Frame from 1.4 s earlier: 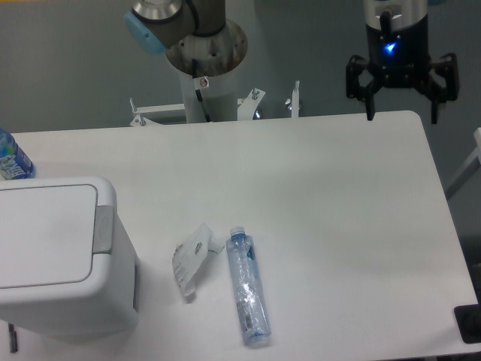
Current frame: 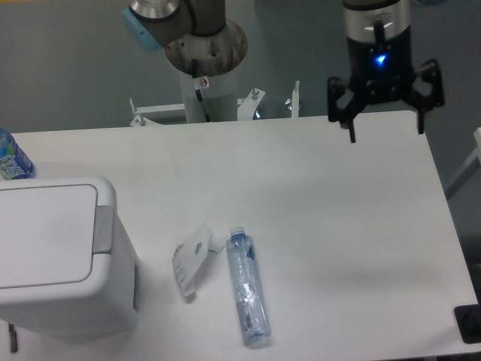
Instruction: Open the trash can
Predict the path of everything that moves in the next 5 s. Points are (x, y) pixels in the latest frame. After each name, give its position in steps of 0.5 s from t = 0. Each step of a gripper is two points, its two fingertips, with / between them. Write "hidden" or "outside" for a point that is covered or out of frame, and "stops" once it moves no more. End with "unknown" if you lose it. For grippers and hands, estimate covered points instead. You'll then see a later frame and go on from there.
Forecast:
gripper: (418, 130)/(357, 137) (366, 154)/(305, 165) (289, 182)/(228, 189) (219, 210)/(158, 213) (185, 219)/(126, 220) (174, 228)/(116, 229) (166, 231)/(109, 231) (167, 234)/(110, 234) (167, 234)/(110, 234) (167, 234)/(110, 234) (177, 235)/(114, 234)

